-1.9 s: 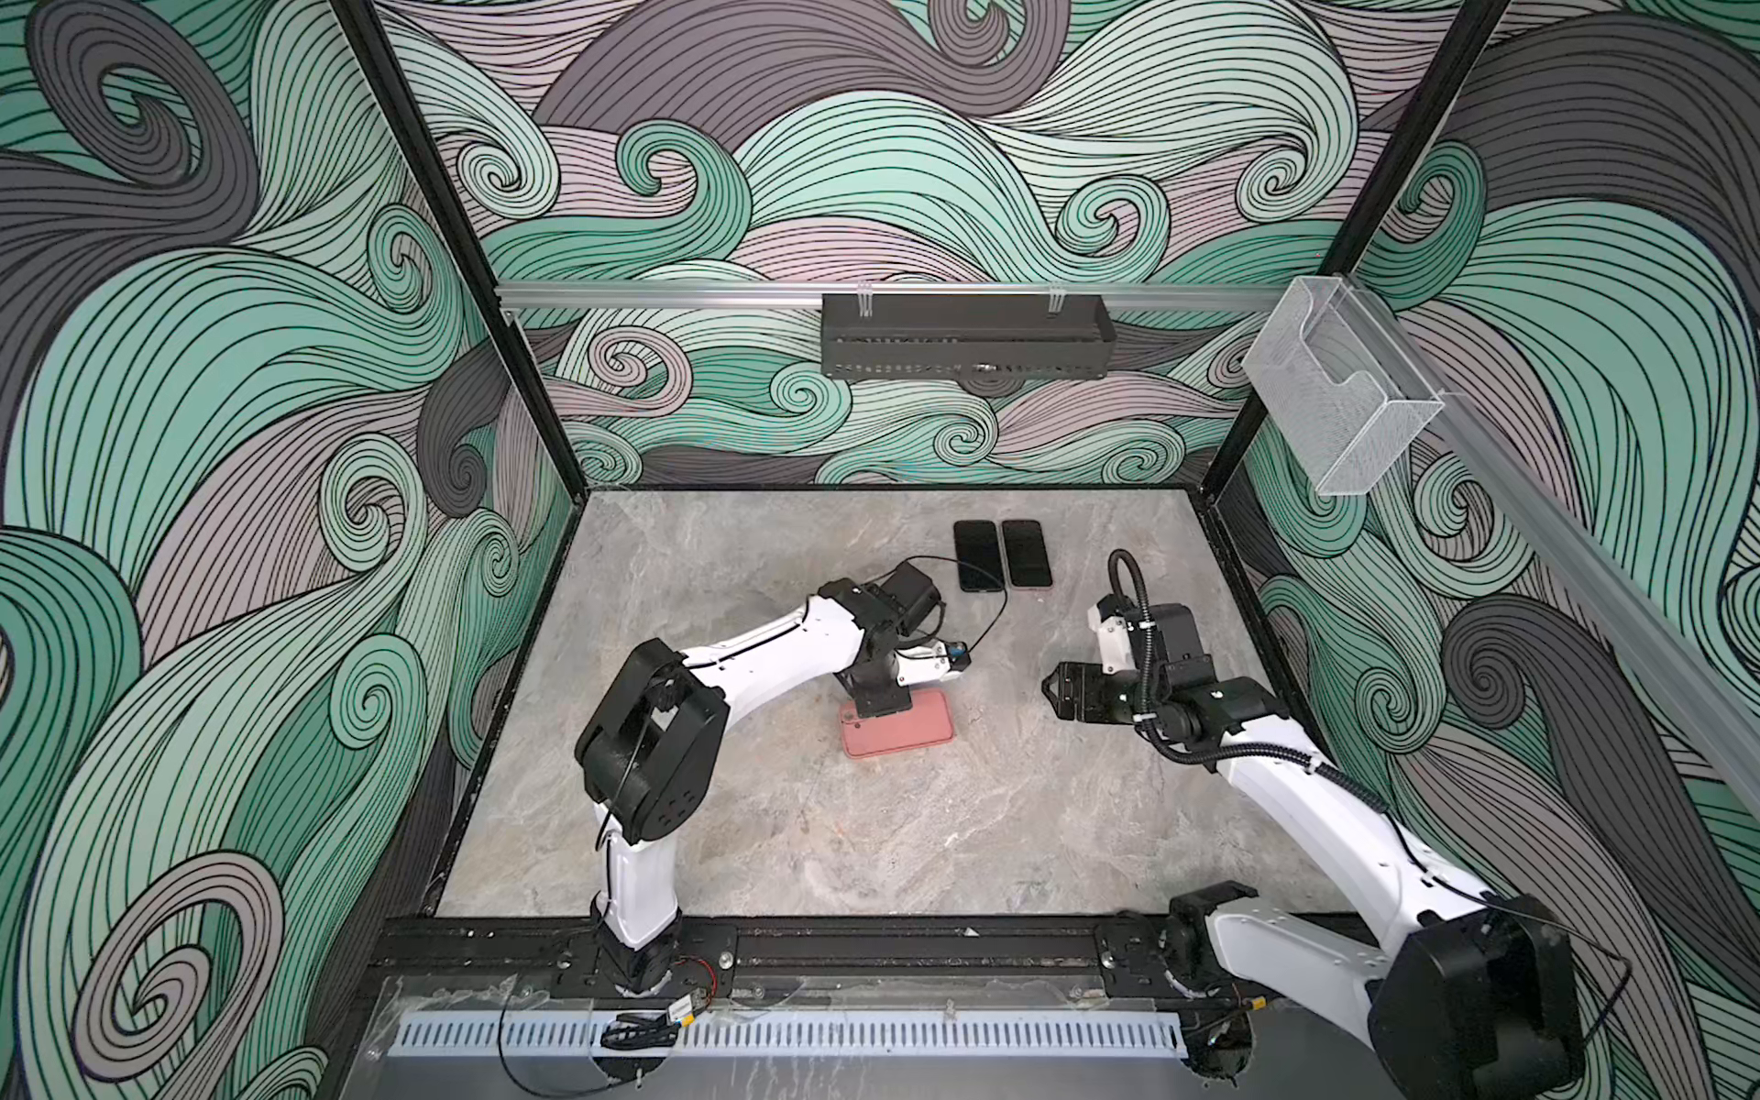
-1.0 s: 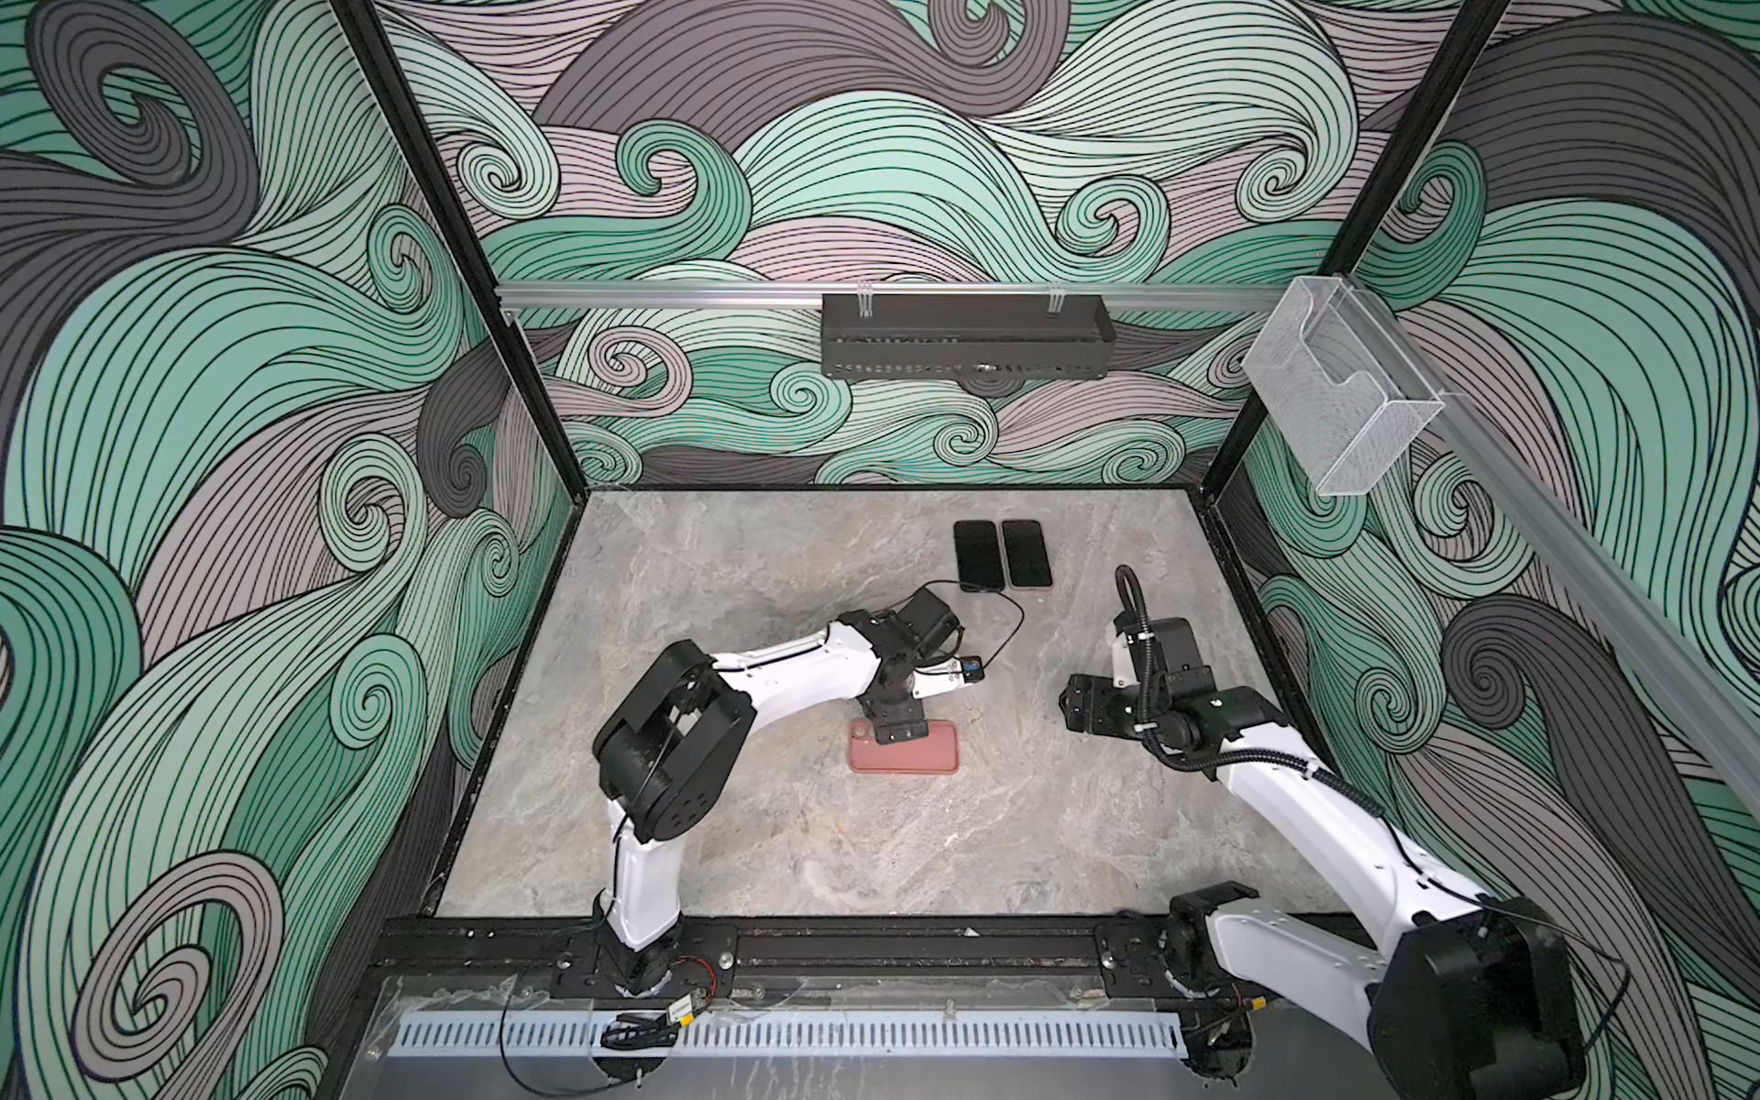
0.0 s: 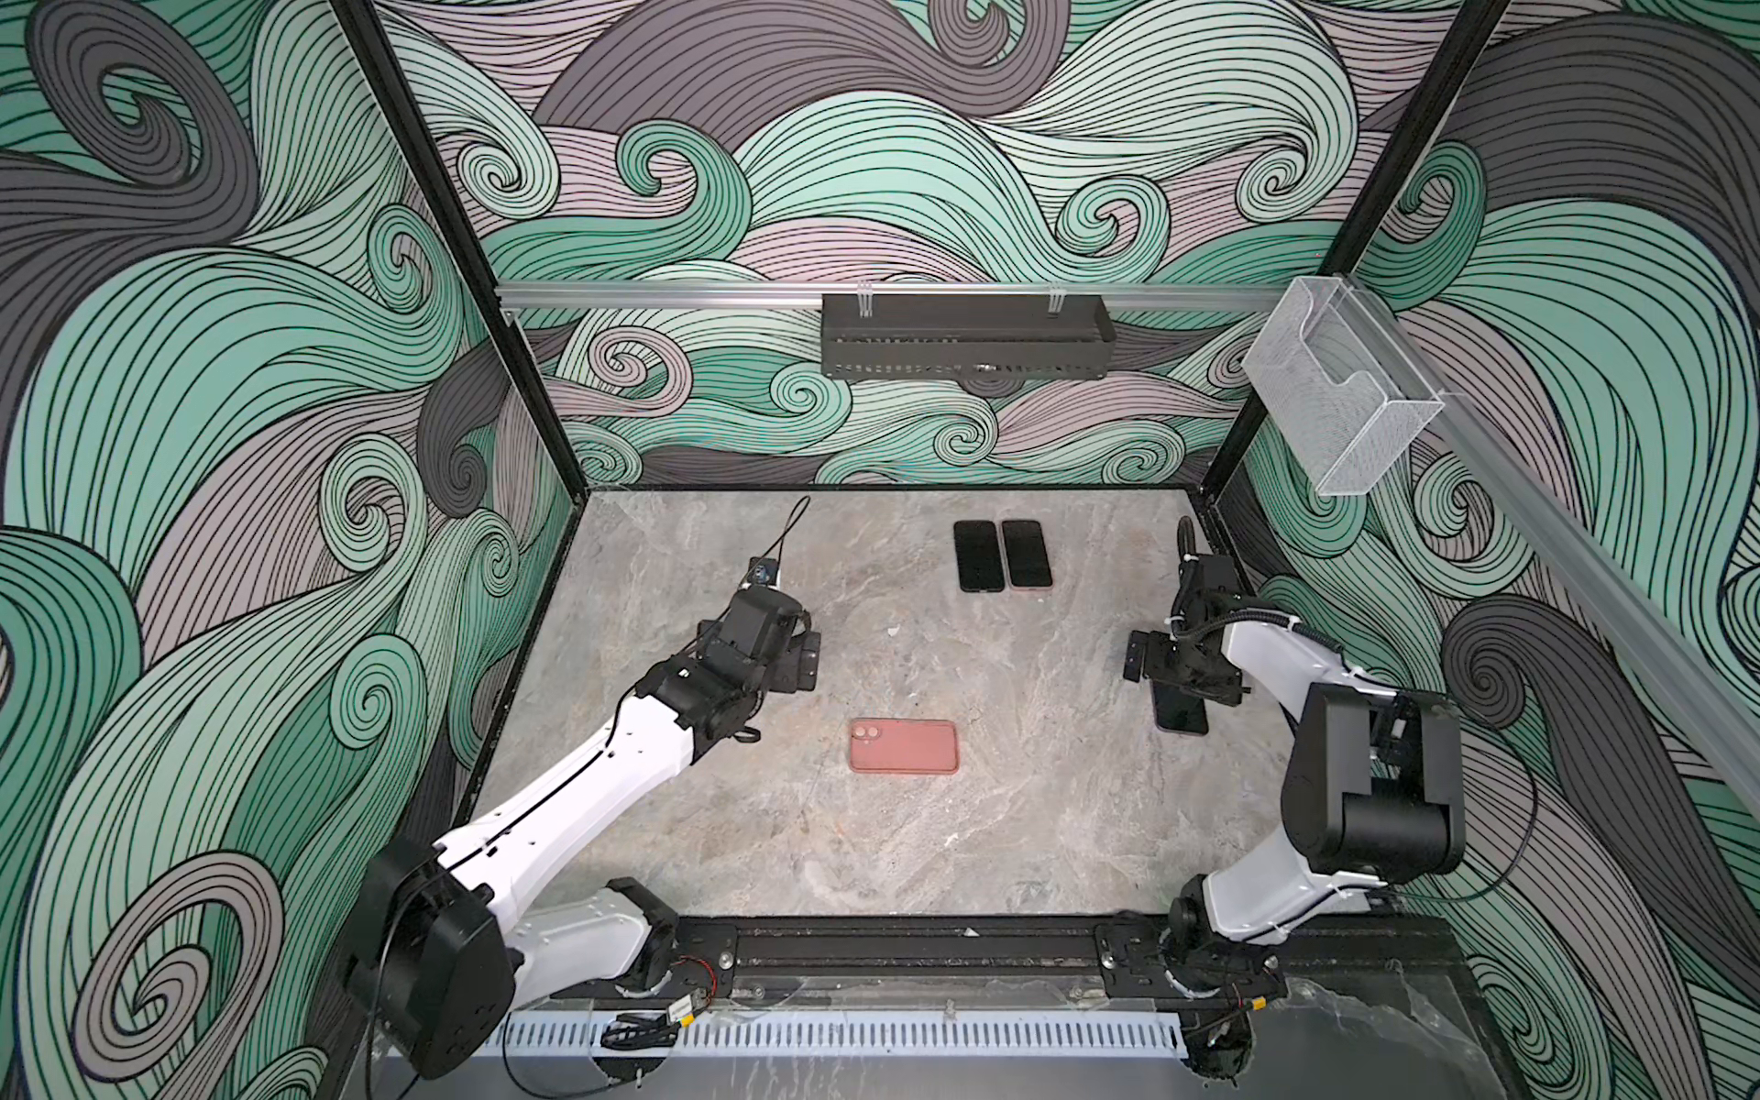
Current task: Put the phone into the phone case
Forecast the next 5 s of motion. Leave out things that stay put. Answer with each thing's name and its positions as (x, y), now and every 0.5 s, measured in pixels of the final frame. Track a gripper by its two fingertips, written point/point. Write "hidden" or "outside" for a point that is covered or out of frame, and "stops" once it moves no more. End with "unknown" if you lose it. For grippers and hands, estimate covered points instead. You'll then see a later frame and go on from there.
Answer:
black smartphone: (1177, 696) (1177, 696) (1177, 690) (1169, 682) (1132, 654) (1086, 631) (1021, 630) (985, 642) (958, 644) (937, 650) (930, 650)
robot's left gripper: (732, 634)/(805, 641) (718, 647)/(791, 650) (712, 660)/(785, 662) (709, 662)/(782, 664) (716, 666)/(789, 669) (755, 639)/(825, 645) (812, 613)/(873, 621) (863, 628)/(909, 639) (892, 631)/(920, 636) (911, 635)/(918, 635) (912, 635)/(915, 635)
robot's right gripper: (1135, 674)/(1203, 691) (1146, 690)/(1212, 712) (1151, 683)/(1200, 701) (1147, 680)/(1191, 696) (1117, 650)/(1160, 664) (1065, 634)/(1105, 642) (1003, 647)/(1040, 636) (969, 668)/(1004, 643) (947, 677)/(979, 642) (927, 688)/(957, 648) (923, 687)/(961, 640)

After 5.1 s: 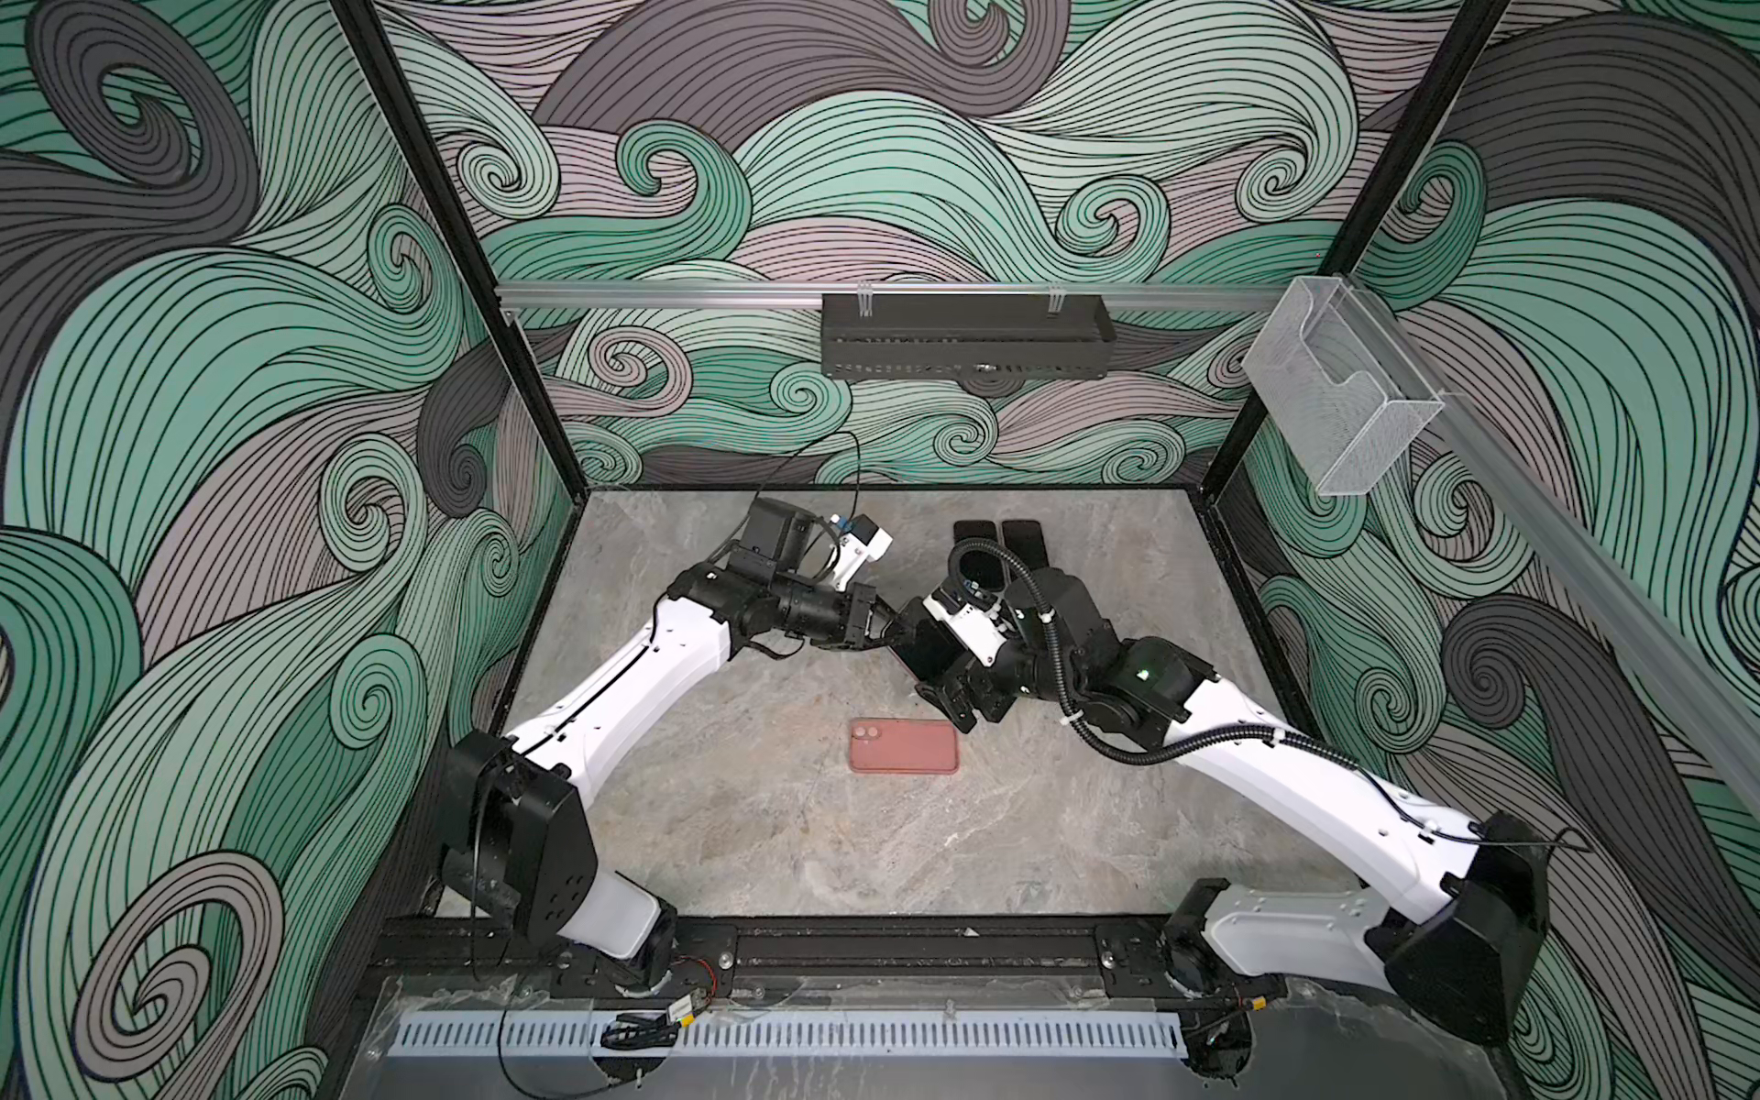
black smartphone: (929, 649) (897, 632) (884, 610) (888, 594) (888, 583) (888, 583) (888, 583) (885, 581) (891, 587) (913, 604) (943, 648)
robot's left gripper: (909, 633)/(912, 633) (866, 615)/(869, 614) (843, 601)/(845, 601) (846, 585)/(847, 585) (846, 576)/(847, 577) (845, 577)/(846, 578) (843, 577)/(844, 577) (841, 574)/(842, 575) (826, 585)/(841, 590) (789, 614)/(823, 617) (761, 664)/(803, 658)
robot's right gripper: (919, 688)/(963, 634) (946, 674)/(994, 637) (937, 624)/(961, 616) (926, 610)/(934, 602) (923, 611)/(926, 602) (925, 602)/(926, 594) (926, 597)/(926, 593) (924, 589)/(924, 588) (921, 585)/(921, 584) (939, 595)/(940, 595) (968, 646)/(971, 646)

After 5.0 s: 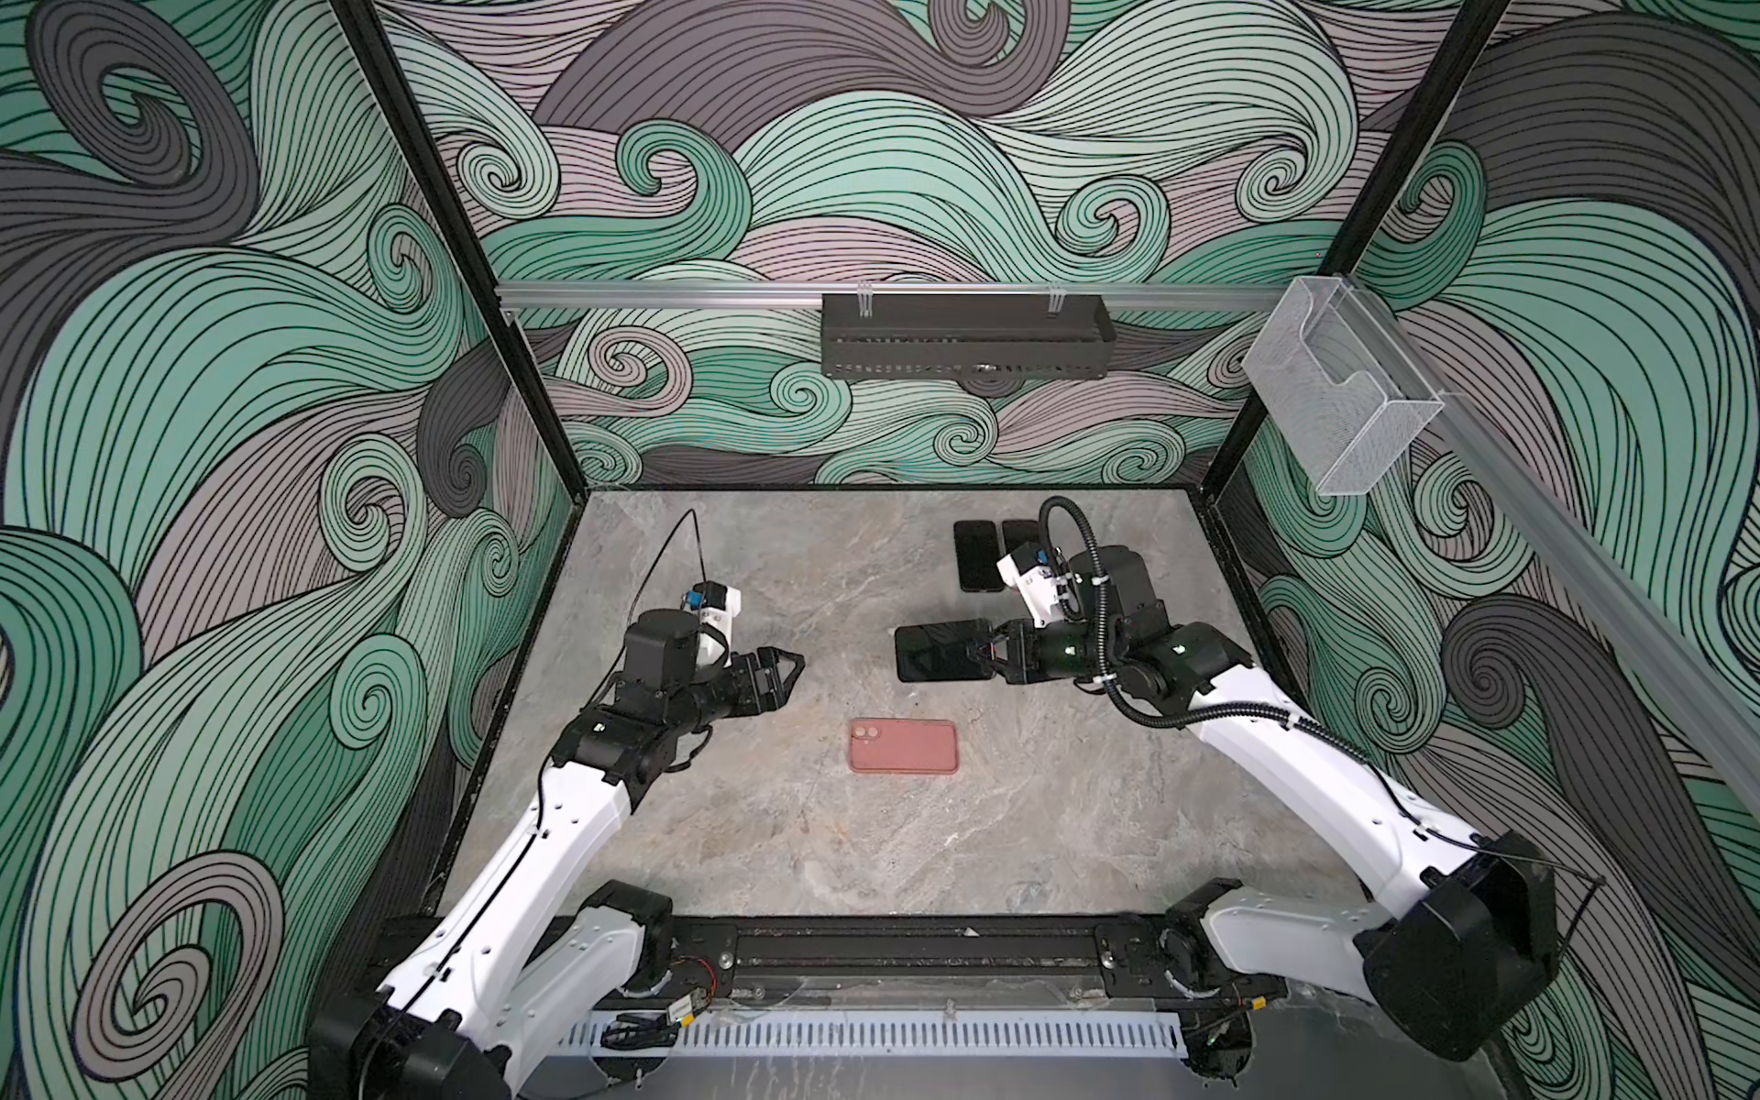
black smartphone: (946, 652) (951, 698) (942, 720) (933, 726) (928, 731) (920, 731) (912, 731) stops
robot's left gripper: (761, 668)/(803, 662) (796, 724)/(831, 722) (830, 745)/(856, 744) (845, 748)/(861, 746) stops
robot's right gripper: (970, 650)/(973, 650) (973, 694)/(976, 694) (964, 715)/(967, 716) (956, 718)/(959, 719) (951, 726)/(954, 727) (946, 726)/(949, 727) (938, 726)/(941, 728) stops

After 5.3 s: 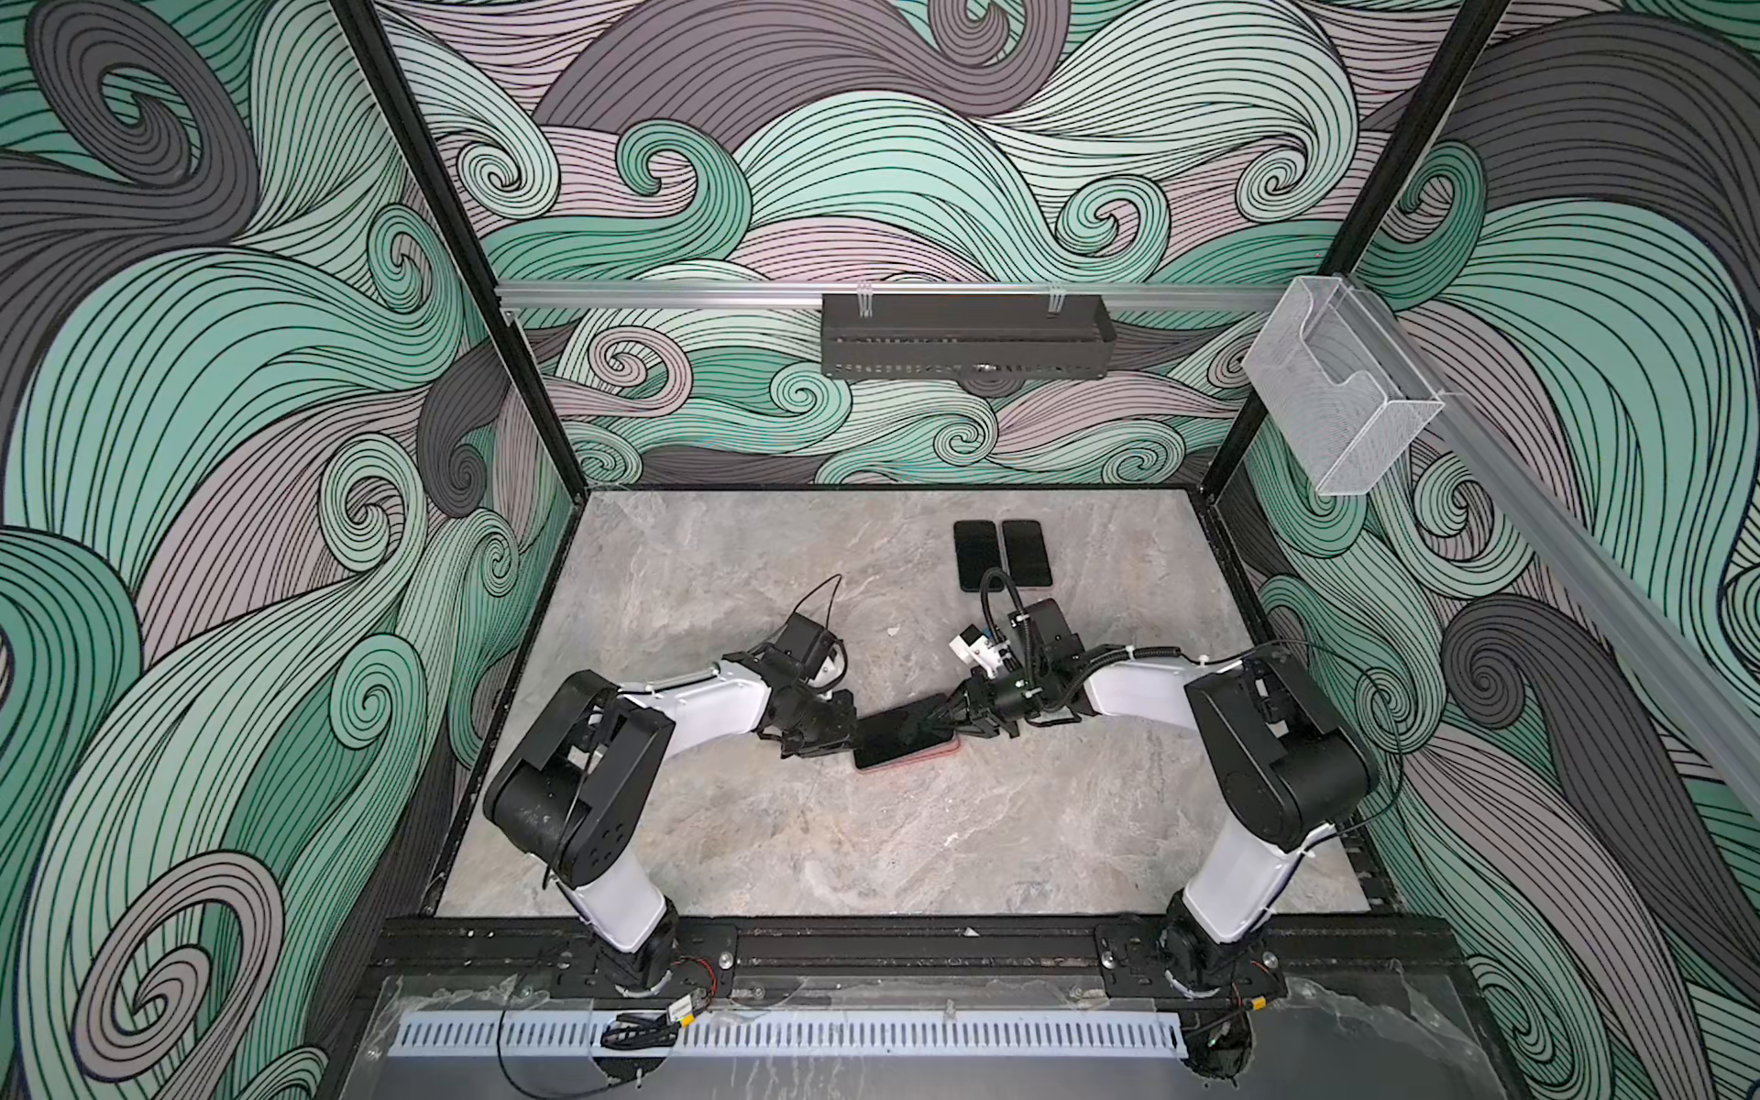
robot's right gripper: (930, 726)/(931, 727) (931, 730)/(937, 732) (936, 734)/(946, 737) (945, 749)/(960, 751) (962, 760)/(983, 760) stops

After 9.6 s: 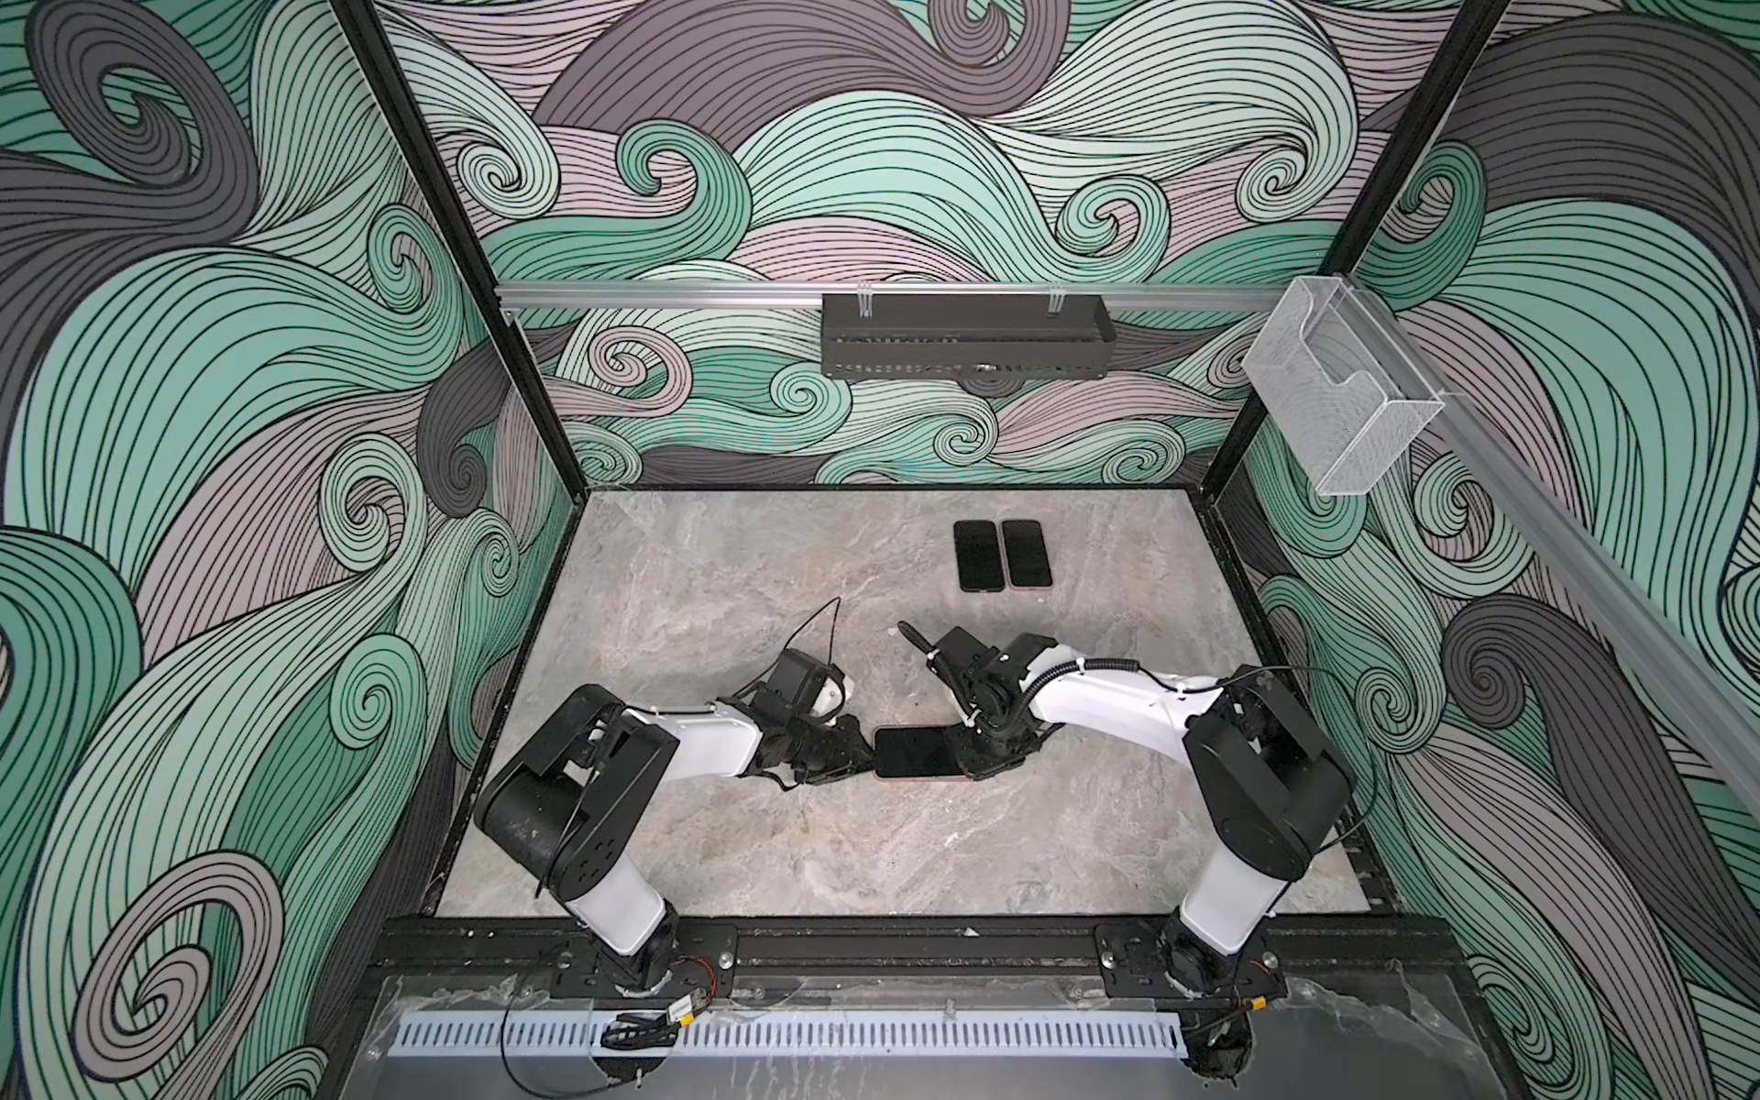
robot's right gripper: (980, 775)/(991, 771) (981, 776)/(991, 772) (979, 762)/(994, 757) (974, 712)/(988, 709) (975, 718)/(989, 715) (979, 733)/(993, 730) stops

